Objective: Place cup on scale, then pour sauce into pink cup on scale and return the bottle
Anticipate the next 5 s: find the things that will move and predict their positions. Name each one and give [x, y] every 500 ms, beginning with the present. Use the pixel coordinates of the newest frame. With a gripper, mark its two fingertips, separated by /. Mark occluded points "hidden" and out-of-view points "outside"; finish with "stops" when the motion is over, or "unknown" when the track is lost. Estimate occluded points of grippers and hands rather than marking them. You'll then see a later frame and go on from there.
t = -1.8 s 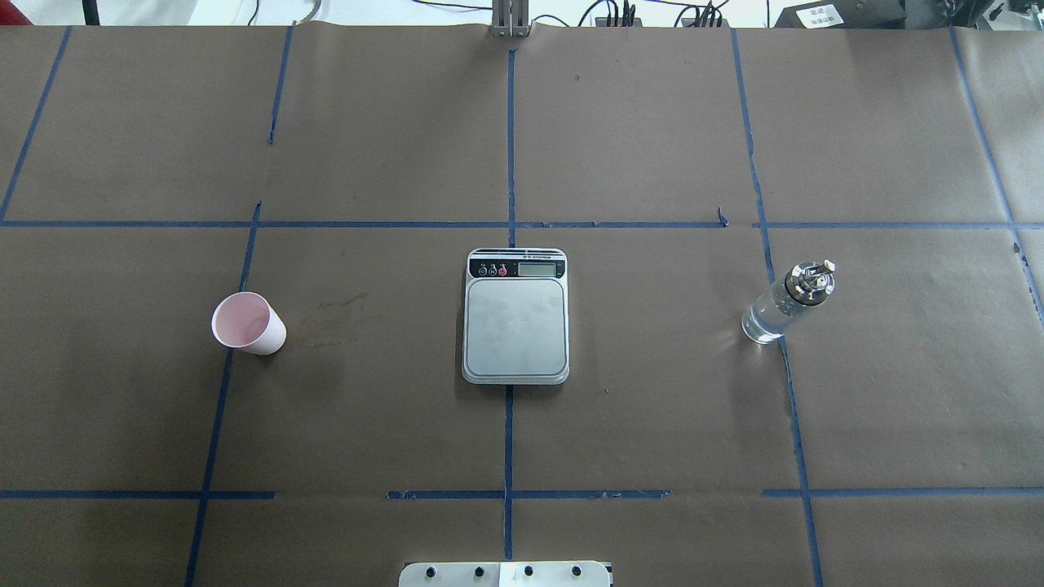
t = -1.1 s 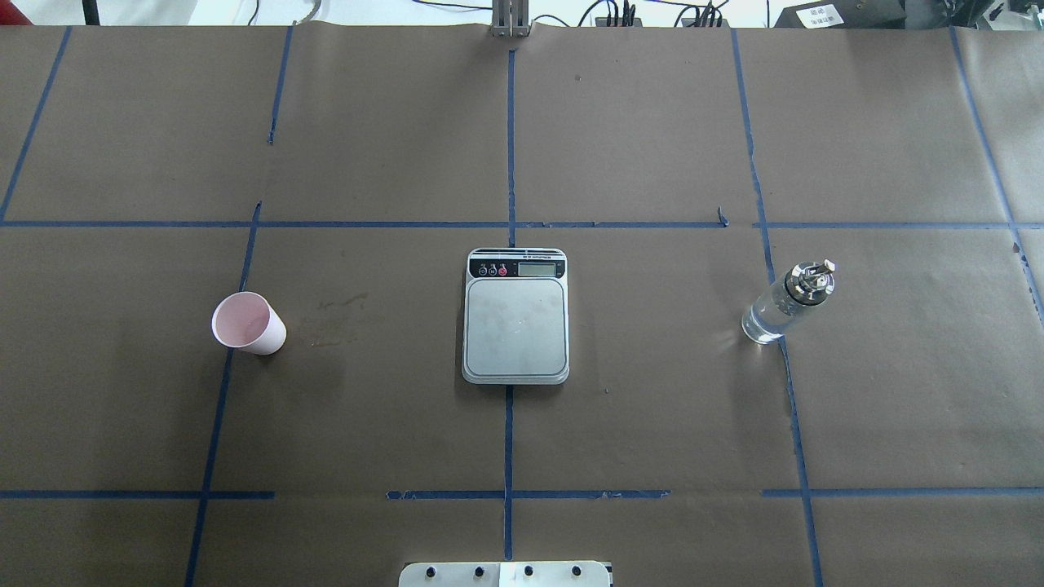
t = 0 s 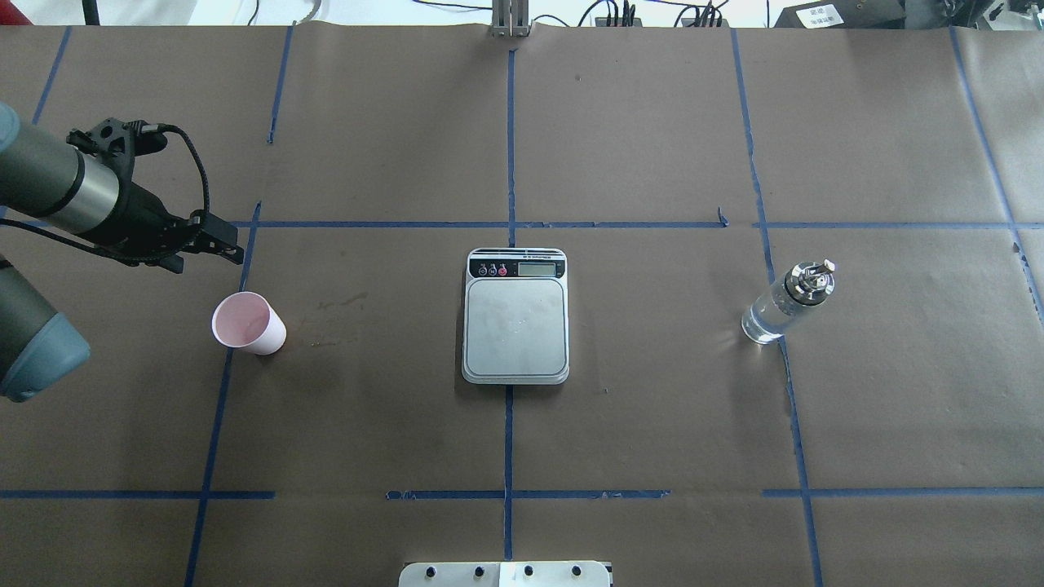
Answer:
pink cup: [250, 323] [250, 323] [250, 323] [257, 315] [272, 298] [365, 272] [435, 272] [475, 290] [515, 307] stops
robot's left gripper: [181, 261]/[236, 254] [190, 289]/[246, 283] [188, 314]/[243, 309] [213, 328]/[243, 325] [233, 313]/[234, 312] [323, 260]/[325, 259] [449, 293]/[451, 292] [486, 311]/[488, 311] [489, 311]/[492, 310] [488, 308]/[492, 307] [472, 306]/[516, 300]
robot's right gripper: outside outside outside outside outside outside outside outside [1042, 244]/outside stops

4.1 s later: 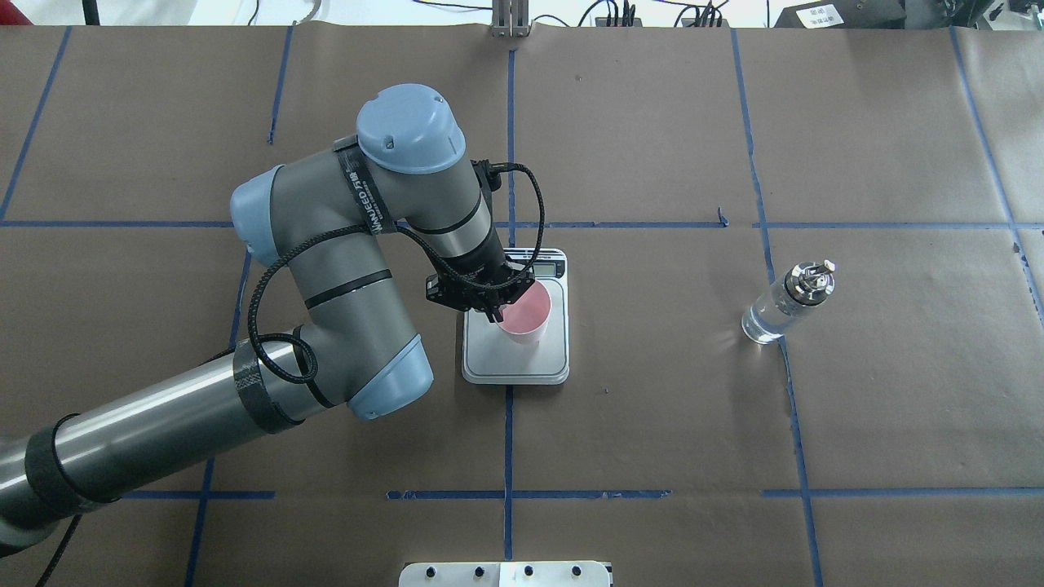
robot's left gripper: [490, 310]/[492, 310] [489, 307]/[493, 307] [469, 301]/[523, 293] [446, 254]/[505, 242] [429, 228]/[489, 213] [421, 213]/[482, 198] [386, 184]/[446, 168] [296, 155]/[357, 149] [245, 128]/[314, 125] stops
robot's right gripper: [1042, 244]/outside [1042, 243]/outside [1029, 239]/outside [991, 234]/[1033, 236] [867, 253]/[920, 254] [835, 335]/[896, 330] [784, 361]/[852, 355] [776, 346]/[843, 349] [761, 336]/[827, 338] [745, 328]/[809, 330] [742, 318]/[806, 321]

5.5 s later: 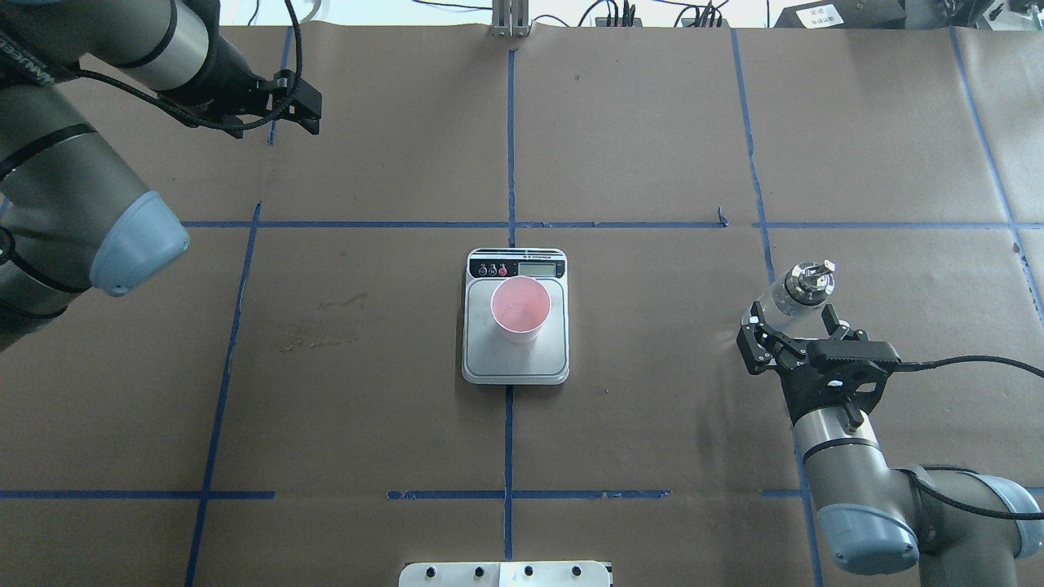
clear glass bottle with metal spout: [786, 303] [786, 303] [786, 303] [786, 303] [789, 301] [792, 297] [781, 285] [733, 270] [681, 256] [648, 247] [645, 250]
robot's left gripper: [240, 127]/[309, 124] [240, 127]/[309, 124] [239, 126]/[309, 123] [238, 126]/[308, 123] [236, 125]/[307, 122] [230, 123]/[302, 119] [230, 122]/[302, 119] [228, 119]/[300, 115] [213, 114]/[287, 110] [196, 115]/[271, 111] [191, 117]/[266, 115]
robot's right gripper: [754, 304]/[819, 308] [760, 298]/[825, 303] [759, 299]/[824, 303] [756, 298]/[821, 302] [755, 295]/[819, 299] [759, 289]/[803, 291] [744, 273]/[790, 268] [707, 263]/[754, 256] [646, 252]/[696, 240] [625, 250]/[672, 230] [625, 257]/[663, 231]

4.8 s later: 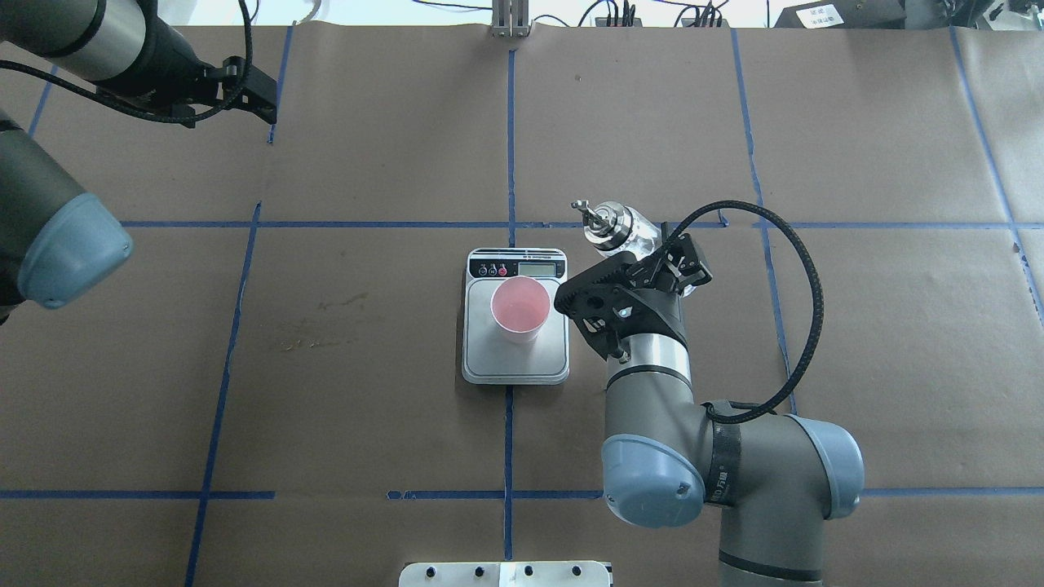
clear glass bottle with metal spout: [643, 246] [650, 258] [651, 259] [646, 269] [648, 266] [646, 261] [645, 257] [641, 261] [622, 277] [614, 284] [666, 270]
robot's right gripper: [622, 253]/[663, 227] [635, 262]/[668, 233] [641, 262]/[665, 229] [638, 273]/[656, 239] [643, 270]/[652, 235] [645, 266]/[646, 231] [646, 261]/[643, 225] [640, 258]/[645, 222] [611, 280]/[642, 253] [578, 282]/[627, 273] [635, 259]/[684, 264]

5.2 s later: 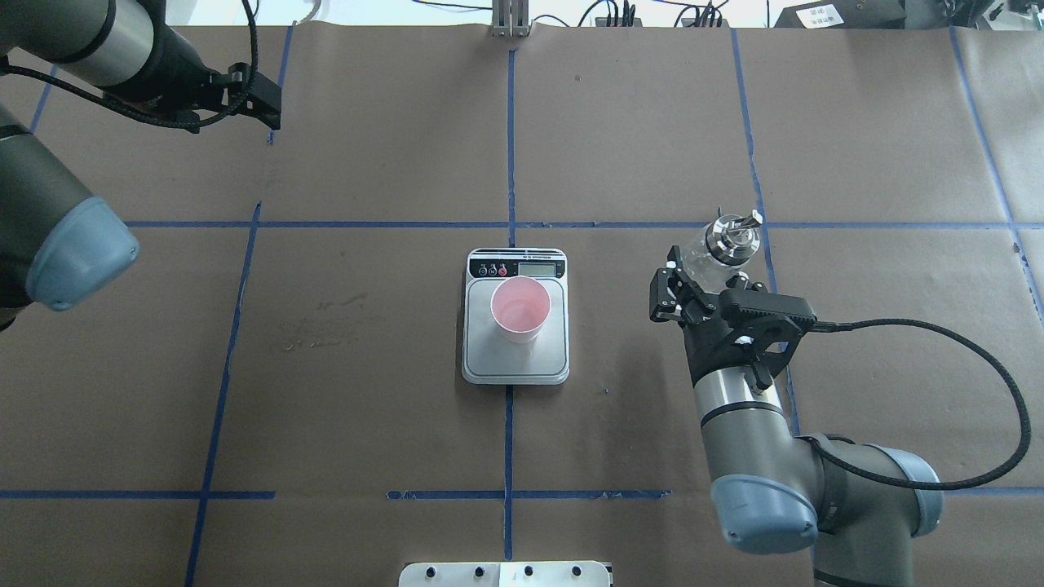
clear glass bottle with metal spout: [715, 261] [761, 272] [775, 281] stops
robot's left gripper: [197, 122]/[271, 120] [197, 122]/[271, 120] [196, 121]/[270, 118] [194, 118]/[269, 116] [194, 119]/[269, 116] [194, 118]/[269, 116] [194, 117]/[269, 114] [195, 117]/[270, 113] [194, 117]/[269, 113] [191, 117]/[266, 114] [154, 129]/[227, 141]
robot's right gripper: [678, 248]/[725, 256] [730, 255]/[774, 264] [747, 261]/[791, 269] [759, 267]/[801, 275] [761, 271]/[803, 278] [762, 272]/[804, 279] [754, 275]/[814, 284] [757, 293]/[819, 300] [782, 345]/[844, 346] [862, 369]/[921, 367] [885, 349]/[947, 345]

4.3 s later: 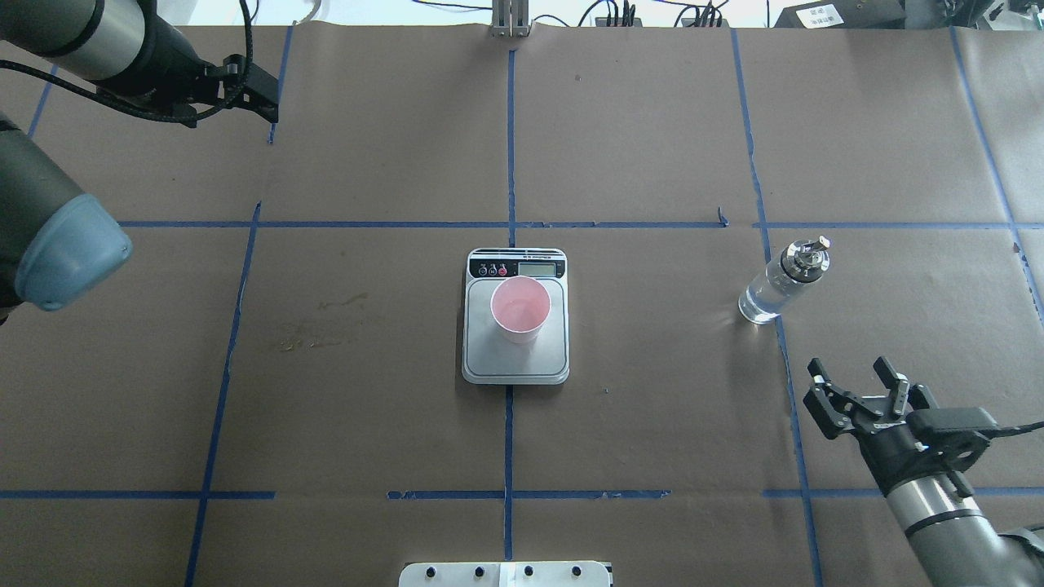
robot's left gripper: [194, 117]/[268, 113] [177, 124]/[251, 128] [121, 120]/[194, 138] outside/[41, 104] outside outside outside outside outside outside outside
robot's right gripper: [829, 363]/[889, 363] [874, 366]/[934, 364] [898, 322]/[961, 317] [948, 243]/[1015, 236] outside outside outside outside outside outside outside

